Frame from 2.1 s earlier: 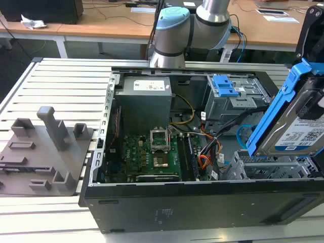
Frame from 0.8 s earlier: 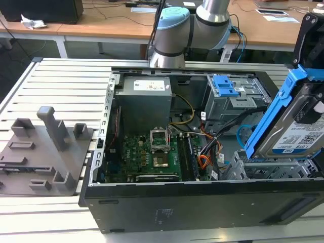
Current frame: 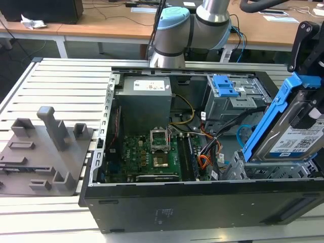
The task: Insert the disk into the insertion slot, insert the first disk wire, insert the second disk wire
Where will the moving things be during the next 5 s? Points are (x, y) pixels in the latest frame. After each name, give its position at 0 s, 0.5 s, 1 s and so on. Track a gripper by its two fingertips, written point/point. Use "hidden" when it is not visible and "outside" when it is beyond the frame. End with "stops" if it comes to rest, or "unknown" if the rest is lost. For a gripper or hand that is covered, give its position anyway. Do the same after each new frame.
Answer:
hard disk in blue caddy: (297, 122) (296, 123) (294, 126) (291, 122) (289, 114) (291, 114) (291, 115) (290, 117) (288, 120) (286, 123) (285, 125)
gripper: (286, 110)/(296, 124) (285, 112)/(294, 126) (282, 115)/(291, 129) (277, 109)/(285, 122) (276, 104)/(284, 116) (278, 104)/(286, 117) (279, 105)/(287, 117) (277, 107)/(285, 120) (275, 110)/(283, 122) (274, 113)/(281, 125) (271, 117)/(278, 129)

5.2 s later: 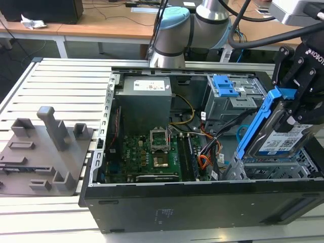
hard disk in blue caddy: (285, 126) (286, 126) (287, 126) (286, 128) (285, 130) (281, 136) (275, 146) (268, 156) (262, 165) (258, 171) (258, 171)
gripper: (270, 117)/(277, 130) (271, 117)/(278, 129) (275, 116)/(283, 128) (273, 119)/(280, 131) (271, 122)/(277, 134) (269, 124)/(276, 136) (268, 126)/(274, 138) (267, 128)/(273, 140) (266, 126)/(274, 141) (266, 127)/(274, 141) (269, 133)/(270, 135)

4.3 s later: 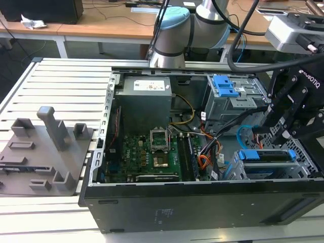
gripper: (266, 126)/(274, 141) (268, 131)/(271, 137) (269, 134)/(270, 134) (271, 134)/(272, 134) (277, 134)/(277, 134) (275, 138)/(275, 138) (273, 143)/(273, 143) (275, 145)/(275, 145) stops

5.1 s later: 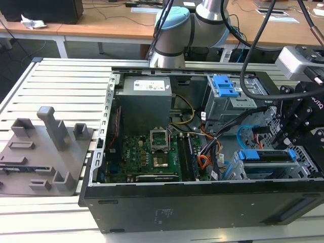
gripper: (275, 145)/(276, 146) (273, 140)/(279, 151) (276, 138)/(283, 149) (275, 132)/(281, 143) (272, 126)/(278, 137) (270, 124)/(276, 134) (266, 124)/(271, 134) (264, 122)/(270, 132) (263, 124)/(268, 134) (261, 126)/(267, 136) (261, 123)/(267, 133)

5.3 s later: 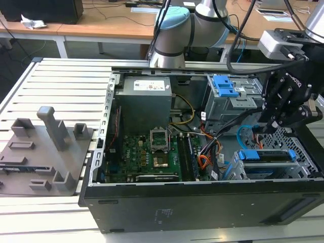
red and orange power cable with black connector: (260, 136) (260, 136) (260, 136) (260, 136) (261, 136) (262, 137) (262, 138) (263, 138) (263, 139) (264, 140) (265, 141)
gripper: (260, 122)/(266, 132) (258, 124)/(263, 134) (260, 128)/(261, 130) (262, 128)/(263, 130) (263, 128)/(264, 130) (264, 131)/(265, 133) (265, 133)/(267, 136) (266, 134)/(267, 136) (266, 135)/(267, 137) (267, 137)/(268, 139) (268, 139)/(270, 142)

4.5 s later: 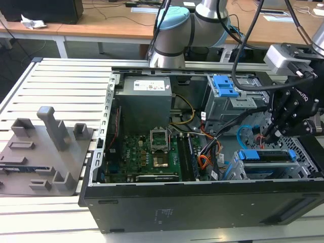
red and orange power cable with black connector: (264, 140) (265, 141) (266, 142) (267, 143) (268, 144) (269, 145) stops
gripper: (267, 137)/(268, 139) (268, 139)/(270, 142) (269, 142)/(271, 144) (271, 143)/(272, 146) (273, 144)/(274, 146) (273, 147)/(275, 149) (274, 148)/(275, 150) (275, 149)/(276, 152) (275, 149)/(276, 152) (275, 147)/(278, 153) (281, 138)/(285, 144)

